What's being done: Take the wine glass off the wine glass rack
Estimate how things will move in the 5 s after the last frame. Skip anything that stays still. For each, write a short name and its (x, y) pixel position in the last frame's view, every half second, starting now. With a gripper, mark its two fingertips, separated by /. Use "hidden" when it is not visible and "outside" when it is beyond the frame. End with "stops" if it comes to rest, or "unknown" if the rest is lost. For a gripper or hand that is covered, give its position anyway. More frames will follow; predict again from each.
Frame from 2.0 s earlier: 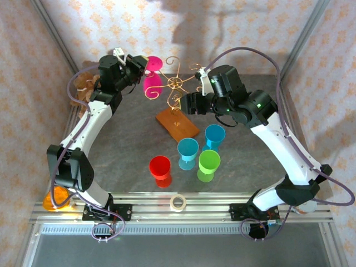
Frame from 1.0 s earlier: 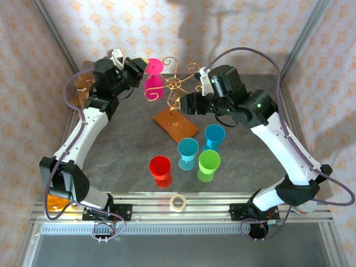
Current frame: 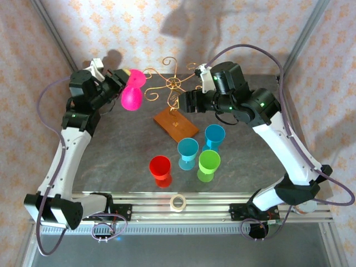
pink wine glass: (133, 92) (105, 102) (97, 111) (85, 124) (84, 130) (90, 129) (96, 130) (103, 130) (103, 129) (105, 128) (107, 127)
robot's left gripper: (128, 72)/(128, 72) (110, 84)/(110, 84) (114, 108)/(114, 108) (115, 135)/(115, 135) (110, 147)/(110, 147) (113, 152)/(113, 152) (114, 154)/(114, 154) (118, 155)/(118, 155) (118, 153)/(118, 153) stops
robot's right gripper: (180, 101)/(193, 97) (180, 106)/(193, 102) (185, 114)/(197, 111) (191, 113)/(204, 110) (176, 103)/(189, 98) (147, 117)/(159, 107) (123, 131)/(137, 118) (102, 130)/(115, 112) (93, 138)/(106, 118) (95, 131)/(106, 115) (102, 131)/(110, 117)

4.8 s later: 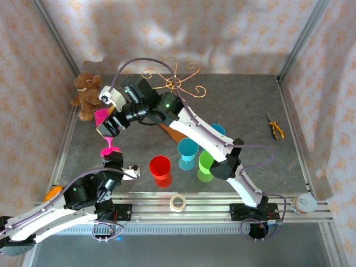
pink wine glass: (106, 127) (109, 128) (113, 130) (116, 132) (117, 134) (117, 135) (120, 134) (126, 133) (132, 137) (138, 142) (143, 144)
robot's left gripper: (119, 152)/(119, 152) (120, 152)/(120, 152) (120, 153)/(120, 153) (120, 153)/(120, 153) (119, 153)/(119, 153) (120, 152)/(119, 154) (118, 144)/(117, 160) (108, 145)/(113, 161) (95, 144)/(105, 159) (83, 142)/(99, 155) (79, 141)/(97, 154)
robot's right gripper: (99, 131)/(108, 115) (108, 129)/(113, 120) (117, 133)/(120, 126) (120, 137)/(122, 133) (122, 145)/(125, 140) (122, 145)/(122, 144) (119, 141)/(119, 141) (126, 136)/(126, 135) (131, 141)/(131, 140) (136, 145)/(136, 145) (139, 146)/(139, 146)

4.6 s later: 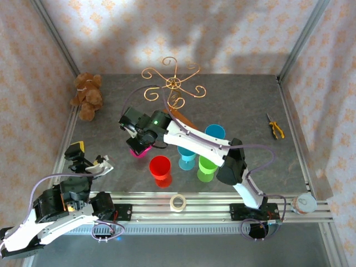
pink wine glass: (140, 143) (144, 144) (147, 146) (151, 147) (150, 148) stops
robot's left gripper: (82, 142)/(99, 155) (79, 141)/(97, 154) (79, 141)/(97, 154) (79, 140)/(97, 153) (79, 140)/(97, 153) (79, 140)/(97, 152) (79, 140)/(97, 152) (84, 138)/(102, 151) (94, 132)/(113, 147) (105, 116)/(130, 130) (98, 116)/(125, 117)
robot's right gripper: (136, 146)/(137, 146) (140, 147)/(140, 147) (142, 150)/(143, 149) (145, 151)/(145, 151) (145, 153)/(145, 153) (142, 155)/(146, 151) (136, 149)/(144, 142) (134, 143)/(145, 134) (142, 132)/(156, 122) (190, 120)/(210, 111) (244, 118)/(265, 121)

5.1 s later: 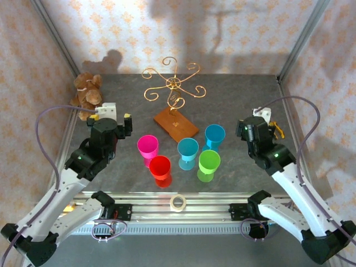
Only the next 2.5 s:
robot's left gripper: (99, 116)/(124, 115) (96, 123)/(119, 119) (101, 123)/(121, 120) (107, 125)/(127, 125) (104, 124)/(124, 122) (102, 125)/(121, 122)

